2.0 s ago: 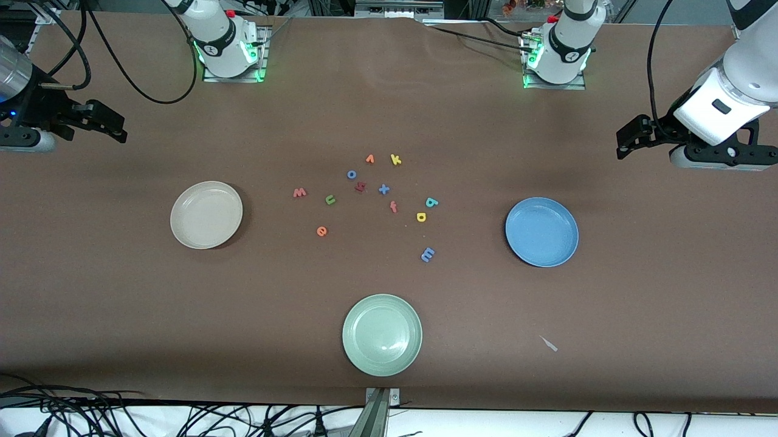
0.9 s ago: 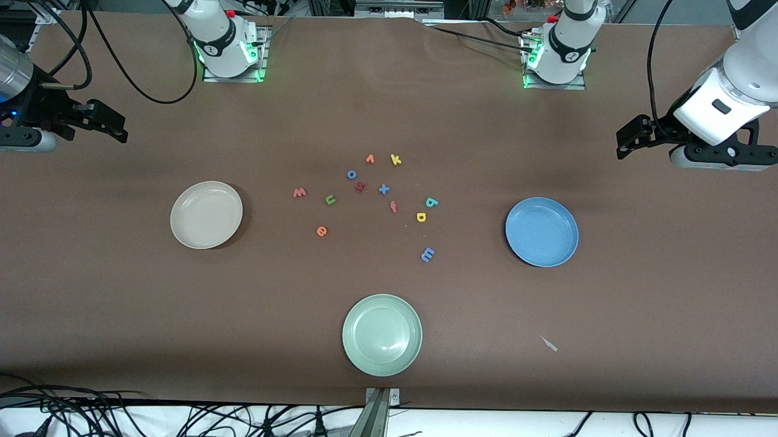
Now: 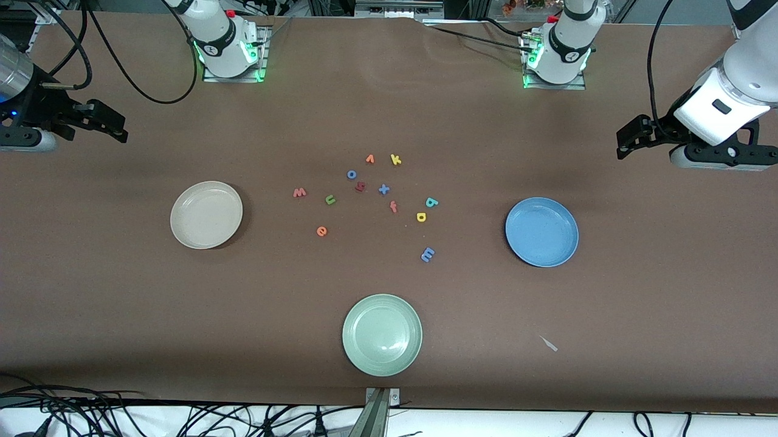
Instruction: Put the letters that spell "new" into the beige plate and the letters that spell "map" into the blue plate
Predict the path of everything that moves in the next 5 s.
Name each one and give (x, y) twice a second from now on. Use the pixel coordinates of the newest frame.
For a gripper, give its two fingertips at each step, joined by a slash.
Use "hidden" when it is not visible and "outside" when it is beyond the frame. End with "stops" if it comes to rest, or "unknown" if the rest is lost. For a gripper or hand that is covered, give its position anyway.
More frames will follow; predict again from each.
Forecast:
robot's left gripper: (620, 154)/(668, 156) (620, 154)/(668, 156) (620, 154)/(668, 156) (620, 154)/(668, 156) (620, 154)/(668, 156) (620, 154)/(667, 156) (620, 153)/(667, 156) (620, 153)/(667, 155) (619, 153)/(667, 155) (612, 155)/(659, 157) (564, 173)/(606, 179)

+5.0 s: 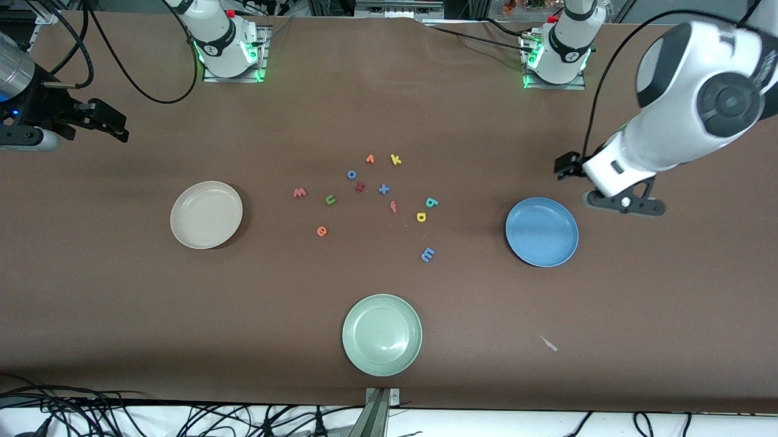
yellow letter a: (421, 217) (421, 217) (421, 217) hidden hidden hidden hidden hidden hidden hidden (531, 237)
robot's left gripper: (561, 175)/(603, 181) (478, 214)/(516, 215) (427, 217)/(460, 217) (406, 214)/(435, 215) (404, 212)/(428, 214) (410, 213)/(425, 214) (417, 214)/(426, 215) (462, 222)/(472, 223) (532, 232)/(541, 235) (526, 226)/(546, 232) (487, 213)/(522, 215)
robot's right gripper: (75, 136)/(124, 138) (75, 135)/(124, 137) (77, 142)/(126, 143) (90, 157)/(138, 158) (147, 181)/(191, 177) (222, 214)/(261, 212) (275, 225)/(309, 227) (292, 228)/(324, 231) (303, 229)/(333, 232) stops

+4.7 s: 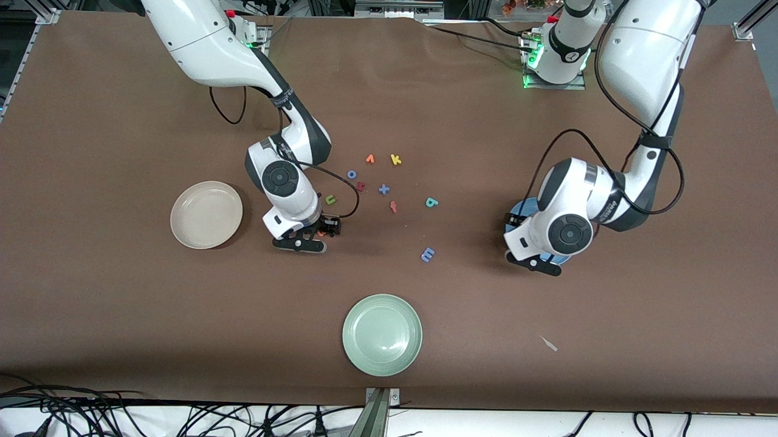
orange letter e: (322, 231) (322, 231) hidden hidden hidden hidden hidden hidden (221, 209) stops
robot's left gripper: (514, 220)/(545, 229) (466, 211)/(498, 204) (428, 214)/(453, 196) (419, 207)/(435, 192) (425, 205)/(432, 199) (432, 206)/(439, 200) (482, 212)/(490, 207) (529, 217)/(538, 214) (527, 216)/(541, 211) (506, 226)/(539, 220) (452, 226)/(487, 228)
robot's right gripper: (306, 232)/(331, 235) (310, 233)/(329, 235) (314, 234)/(326, 236) (315, 235)/(325, 236) (284, 232)/(294, 232) (231, 215)/(241, 213) (206, 208)/(220, 205) (223, 205)/(257, 203) (280, 196)/(312, 202) (313, 193)/(342, 202) (317, 196)/(346, 205)

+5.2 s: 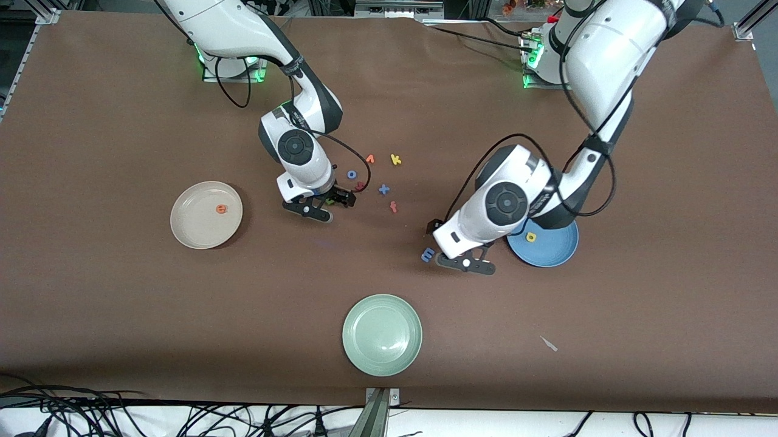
blue letter m: (427, 255) hidden hidden hidden hidden hidden hidden hidden hidden hidden (548, 233)
green letter n: (329, 199) (329, 199) (329, 199) (329, 199) (329, 199) (324, 200) hidden hidden (230, 205) hidden (230, 205)
robot's left gripper: (437, 234)/(470, 241) (420, 244)/(449, 256) (419, 248)/(442, 259) (421, 250)/(436, 258) (425, 254)/(433, 259) (465, 257)/(474, 261) (527, 244)/(536, 248) (549, 230)/(559, 235) (545, 228)/(574, 241) (554, 213)/(597, 227) (581, 193)/(631, 204)
robot's right gripper: (317, 196)/(345, 205) (318, 196)/(342, 203) (322, 198)/(338, 202) (324, 199)/(337, 202) (325, 199)/(334, 201) (324, 199)/(333, 202) (275, 202)/(286, 202) (224, 200)/(235, 199) (206, 202)/(229, 199) (253, 191)/(285, 189) (275, 192)/(306, 190)

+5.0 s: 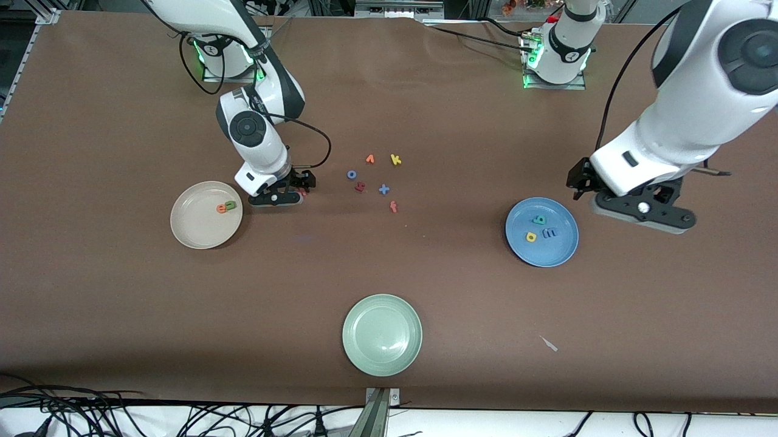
red letter w: (299, 192) (299, 192) hidden hidden hidden hidden hidden hidden hidden (215, 221) (215, 221)
robot's left gripper: (579, 194)/(629, 207) (630, 188)/(678, 191) (637, 144)/(685, 147) (642, 145)/(691, 147) stops
robot's right gripper: (274, 192)/(305, 190) (278, 194)/(308, 193) (285, 195)/(310, 194) (289, 196)/(307, 195) (293, 196)/(305, 196) (276, 201)/(290, 200) (215, 212)/(229, 209) (198, 212)/(219, 209) (196, 203)/(233, 195) (182, 196)/(222, 187) (106, 160)/(151, 155)

